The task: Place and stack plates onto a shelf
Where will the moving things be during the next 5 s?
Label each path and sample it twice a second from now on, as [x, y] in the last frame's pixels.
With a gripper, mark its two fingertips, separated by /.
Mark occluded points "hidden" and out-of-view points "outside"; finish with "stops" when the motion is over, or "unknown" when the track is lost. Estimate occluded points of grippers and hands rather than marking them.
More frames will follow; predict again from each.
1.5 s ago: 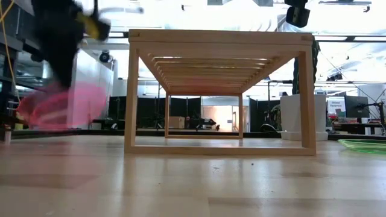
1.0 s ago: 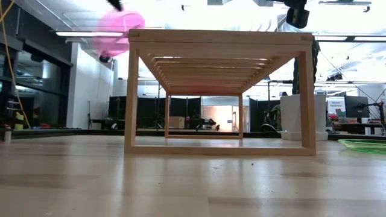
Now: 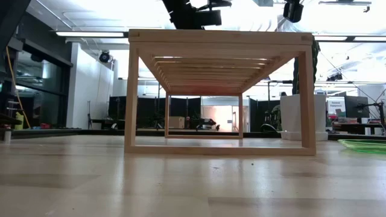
green translucent plate: [375, 146] [375, 146] [375, 146] [375, 146] [375, 146] [375, 146] [375, 146] [375, 146] [375, 146] [366, 146] [356, 146]
wooden slatted shelf: [218, 88] [218, 88] [218, 88] [218, 88] [218, 88] [218, 88] [218, 88] [215, 88] [208, 89] [193, 88] [181, 87]
robot's left gripper: [206, 64]/[206, 64] [203, 64]/[203, 65] [200, 59]/[200, 63] [195, 37]/[197, 39] outside outside outside outside stops
robot's right gripper: outside outside outside outside outside outside [317, 58]/[325, 65] [362, 114]/[374, 117] outside [375, 148]/[384, 148] [326, 134]/[334, 137]

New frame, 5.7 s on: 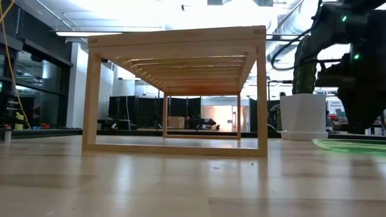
robot's right gripper: [353, 127]/[363, 127] [355, 138]/[363, 136] [356, 140]/[361, 138] [353, 140]/[358, 139] [366, 149]/[371, 149] [373, 135]/[373, 135] outside [349, 101]/[349, 101] [336, 115]/[349, 126] [335, 130]/[348, 143] [335, 138]/[345, 150]

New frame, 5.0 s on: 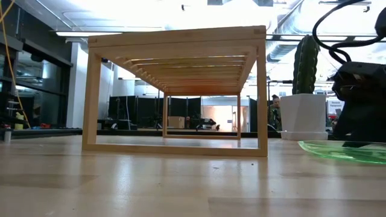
green translucent plate: [355, 151] [344, 132] [356, 129] [363, 124] hidden [268, 0] hidden hidden hidden hidden hidden
robot's right gripper: [335, 138]/[345, 150] [346, 153]/[347, 154] outside outside outside [269, 3]/[269, 3] [225, 38]/[225, 38] [221, 48]/[221, 48] [224, 47]/[224, 47] [222, 45]/[222, 45] [218, 38]/[221, 43]

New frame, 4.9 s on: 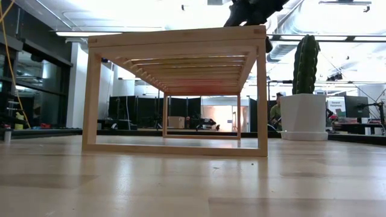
robot's right gripper: [218, 40]/[220, 42] [214, 29]/[222, 44] [228, 2]/[233, 20] outside/[272, 16] outside outside outside outside outside outside outside

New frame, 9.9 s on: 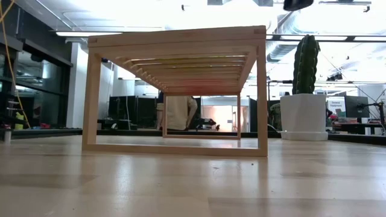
pink translucent plate: hidden [224, 1] [208, 36] hidden hidden hidden hidden hidden hidden hidden hidden
robot's right gripper: outside outside [229, 38]/[229, 38] [225, 64]/[225, 64] [219, 70]/[220, 71] [220, 63]/[228, 72] [235, 42]/[241, 53] outside/[272, 11] outside outside outside

